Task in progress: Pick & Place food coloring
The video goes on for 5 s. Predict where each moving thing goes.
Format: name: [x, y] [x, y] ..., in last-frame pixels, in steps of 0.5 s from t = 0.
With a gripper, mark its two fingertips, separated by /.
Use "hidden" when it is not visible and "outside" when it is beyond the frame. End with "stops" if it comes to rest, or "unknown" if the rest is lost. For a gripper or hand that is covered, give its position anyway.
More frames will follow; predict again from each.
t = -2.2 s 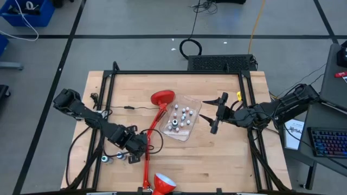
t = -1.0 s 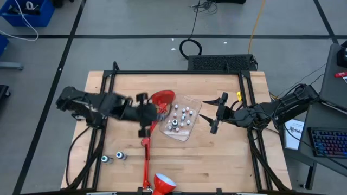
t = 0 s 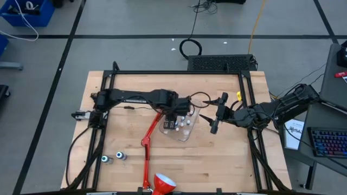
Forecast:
robot's left gripper: [175, 111]/[174, 116] [177, 112]/[176, 116] [175, 112]/[175, 117] [171, 103]/[173, 116] [135, 123]/[139, 137] [119, 146]/[126, 158] [117, 148]/[124, 158] [116, 150]/[122, 159] [118, 151]/[123, 159] [119, 153]/[122, 158] [119, 154]/[122, 158]

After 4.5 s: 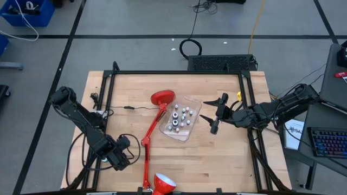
blue food coloring bottle: hidden hidden [138, 153] [162, 142] [185, 131] hidden hidden hidden hidden hidden hidden
robot's left gripper: [119, 153]/[122, 158] [119, 154]/[122, 158] [130, 148]/[131, 152] [150, 124]/[151, 129] [170, 126]/[169, 131] [173, 128]/[172, 132] [175, 128]/[174, 132] [176, 128]/[175, 132] [175, 129]/[174, 133] [176, 129]/[175, 133] [174, 127]/[173, 139]

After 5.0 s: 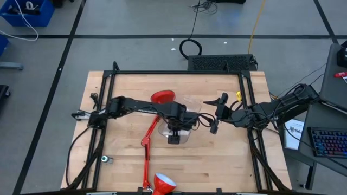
robot's left gripper: [174, 127]/[173, 139] [162, 122]/[162, 137] [126, 143]/[133, 156] [101, 158]/[111, 165] [100, 158]/[110, 165] [101, 155]/[110, 162] [100, 156]/[107, 163] [98, 154]/[105, 161] [103, 155]/[110, 162] stops

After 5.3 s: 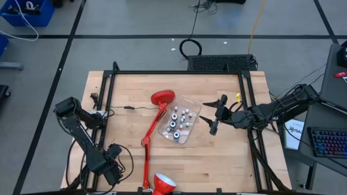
green food coloring bottle: hidden hidden [156, 116] [169, 106] hidden hidden hidden hidden hidden [180, 109] [180, 109]
robot's left gripper: [104, 158]/[109, 162] [107, 156]/[110, 160] [139, 133]/[140, 138] [167, 97]/[167, 102] [178, 98]/[179, 102] [180, 101]/[181, 105] [177, 106]/[178, 109] [177, 104]/[178, 112] [186, 98]/[186, 111] [169, 112]/[164, 127] [140, 108]/[139, 122]

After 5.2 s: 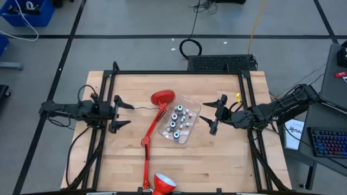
robot's right gripper: [199, 115]/[203, 103] [206, 116]/[210, 104] [220, 120]/[220, 108] [223, 124]/[221, 112] [215, 118]/[216, 108] stops

